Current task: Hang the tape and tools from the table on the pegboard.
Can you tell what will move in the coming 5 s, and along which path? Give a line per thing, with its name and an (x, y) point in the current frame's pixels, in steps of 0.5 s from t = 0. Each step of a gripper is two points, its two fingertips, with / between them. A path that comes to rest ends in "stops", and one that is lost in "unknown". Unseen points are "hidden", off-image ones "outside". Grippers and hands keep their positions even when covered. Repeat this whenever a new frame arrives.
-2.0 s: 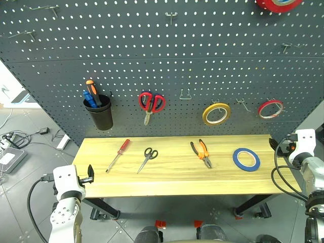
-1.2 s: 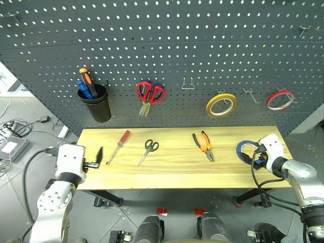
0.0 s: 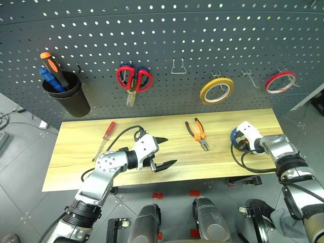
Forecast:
blue tape roll: (243, 138) (243, 115) (254, 80) (239, 84) (236, 84) (233, 83) (230, 82) (237, 82) (239, 82) (236, 82) (242, 79)
orange-handled pliers: (198, 134) (196, 133) (194, 132) (193, 132) (192, 131) (191, 130) (189, 130) (189, 129) (176, 111) (162, 26) (158, 31)
black-handled scissors: (138, 142) (136, 141) (134, 141) (134, 141) (134, 141) (132, 142) (130, 143) (131, 143) (132, 142) (132, 142) (133, 139)
red-handled screwdriver: (104, 140) (104, 140) (101, 141) (101, 141) (100, 141) (97, 142) (95, 143) (95, 143) (97, 143) hidden hidden
left gripper: (177, 160)/(168, 140) (189, 152)/(178, 131) (191, 141)/(179, 120) (176, 138)/(162, 119) (135, 156)/(124, 139) (138, 154)/(126, 137) (141, 151)/(128, 135) (139, 149)/(125, 134) (136, 132)/(115, 118) (136, 106)/(111, 95) (146, 102)/(121, 92)
right gripper: (233, 143)/(238, 134) (225, 129)/(231, 125) (234, 95)/(241, 91) (207, 130)/(226, 117) (179, 135)/(190, 120) (180, 134)/(190, 124) (182, 134)/(190, 127) (184, 133)/(190, 129) (169, 119)/(180, 117) (150, 34)/(168, 30) (151, 43)/(167, 37)

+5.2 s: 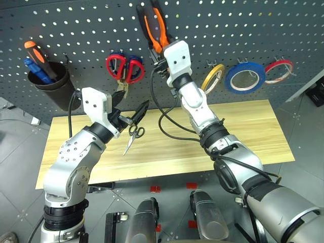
orange-handled pliers: (156, 33) (171, 26) (183, 27) (180, 12) (171, 23) (169, 37) (171, 44) stops
black-handled scissors: (134, 138) (135, 137) (133, 137) (132, 137) (131, 137) (131, 137) (131, 137) (131, 136) (130, 136) (129, 135) (129, 127)
left gripper: (149, 100)/(126, 91) (149, 101)/(126, 91) (149, 101)/(127, 91) (149, 100)/(127, 90) (149, 100)/(127, 90) (150, 101)/(127, 92) (145, 116)/(123, 108) (133, 141)/(114, 133) (130, 144)/(115, 138) (129, 141)/(120, 137) (129, 130)/(125, 128)
right gripper: (151, 46)/(167, 39) (160, 31)/(179, 26) (173, 34)/(191, 30) (168, 19)/(189, 14) (161, 30)/(180, 24) (161, 48)/(179, 44) (159, 89)/(182, 82) (156, 144)/(171, 128) (156, 151)/(169, 132) (157, 146)/(169, 125) (157, 138)/(169, 114)

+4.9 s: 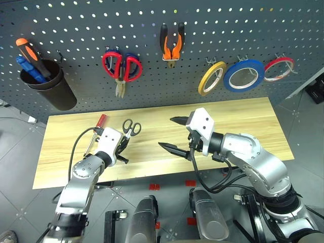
blue tape roll: (244, 75) (245, 76) (246, 75) (245, 75) (245, 75) (246, 74) (242, 71) (237, 70) (241, 78) (235, 87) (228, 88)
orange-handled pliers: (172, 46) (174, 46) (172, 46) (172, 46) (172, 44) (173, 43) (169, 39) (161, 40) (169, 48) (170, 61) (164, 67)
black-handled scissors: (128, 135) (129, 96) (115, 77) (118, 74) (119, 73) (119, 71) (111, 72) (105, 75) (117, 78) (122, 86) (119, 92)
red-handled screwdriver: (96, 134) hidden hidden hidden hidden (95, 132) (94, 132) (93, 146) (92, 122) (53, 64) (25, 41)
left gripper: (129, 138)/(124, 136) (128, 100)/(124, 98) (117, 88)/(110, 85) (124, 99)/(106, 92) (115, 112)/(95, 107) (107, 125)/(84, 121) (102, 127)/(88, 125) (99, 141)/(92, 139) (98, 118)/(90, 116) (60, 60)/(48, 61) (31, 35)/(18, 35)
right gripper: (158, 143)/(170, 119) (152, 122)/(167, 95) (152, 108)/(170, 82) (151, 96)/(171, 70) (139, 114)/(159, 91) (128, 132)/(147, 112) (126, 132)/(144, 111) (144, 133)/(159, 112) (147, 128)/(159, 101) (148, 118)/(158, 87) (145, 112)/(155, 77)

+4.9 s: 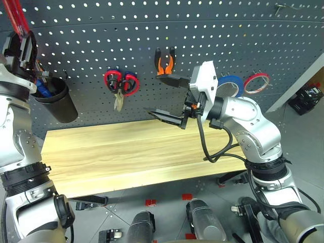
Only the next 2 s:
blue tape roll: (229, 88) (224, 90) (223, 93) (223, 96) (222, 98)
orange-handled pliers: (165, 66) (161, 70) (160, 73) (164, 77) (165, 79)
black-handled scissors: (119, 91) (117, 95) (116, 97) (121, 99) (124, 100)
red-handled screwdriver: (24, 38) (26, 55) (51, 96) (67, 97) (72, 98)
left gripper: (31, 31)/(18, 31) (31, 50)/(19, 51) (33, 61)/(7, 60) (74, 85)/(39, 82) (85, 127)/(54, 131)
right gripper: (146, 111)/(155, 77) (142, 112)/(151, 78) (141, 113)/(149, 80) (153, 118)/(164, 89) (168, 124)/(183, 102)

